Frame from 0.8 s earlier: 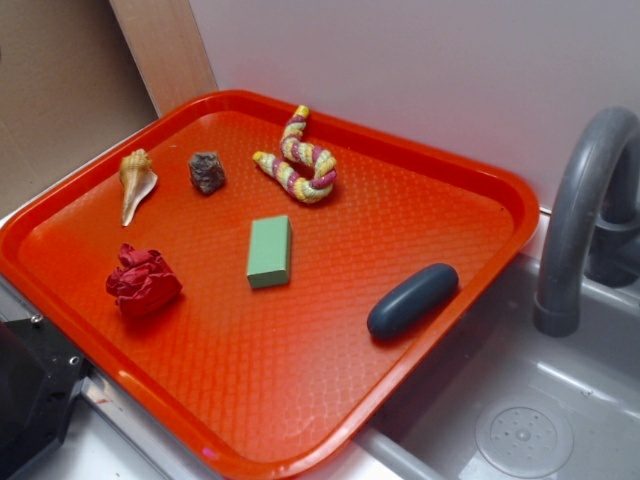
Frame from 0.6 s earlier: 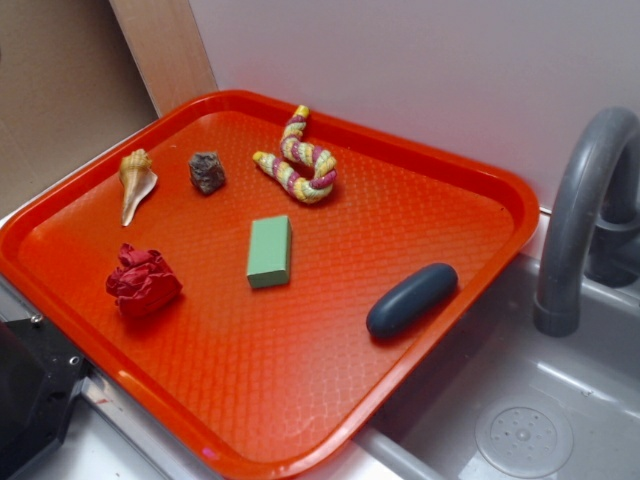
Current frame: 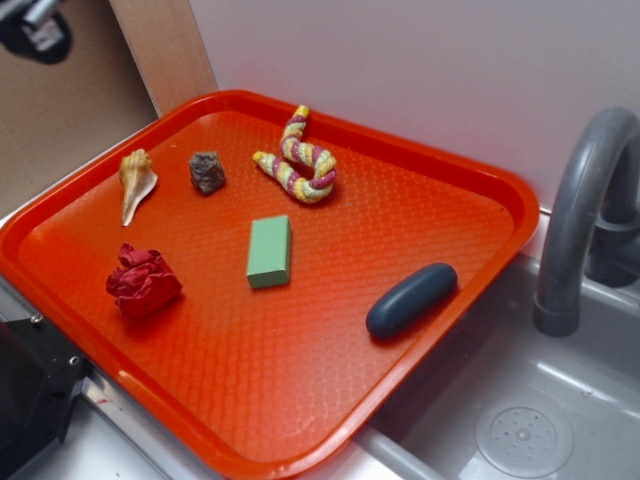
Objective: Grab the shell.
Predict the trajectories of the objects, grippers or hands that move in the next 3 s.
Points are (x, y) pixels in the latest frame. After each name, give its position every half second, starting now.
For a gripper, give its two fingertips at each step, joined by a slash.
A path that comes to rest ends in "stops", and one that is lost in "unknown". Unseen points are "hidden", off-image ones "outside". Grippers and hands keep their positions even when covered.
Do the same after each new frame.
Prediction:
tan spiral seashell: (136, 182) (136, 182) (133, 184) (131, 186) (129, 188) (130, 111) (128, 3)
robot's right gripper: outside/(45, 49) (36, 69)/(102, 72) (71, 129)/(129, 134) (99, 168)/(152, 175) (114, 176)/(146, 184) (120, 107)/(150, 125) outside/(162, 3)

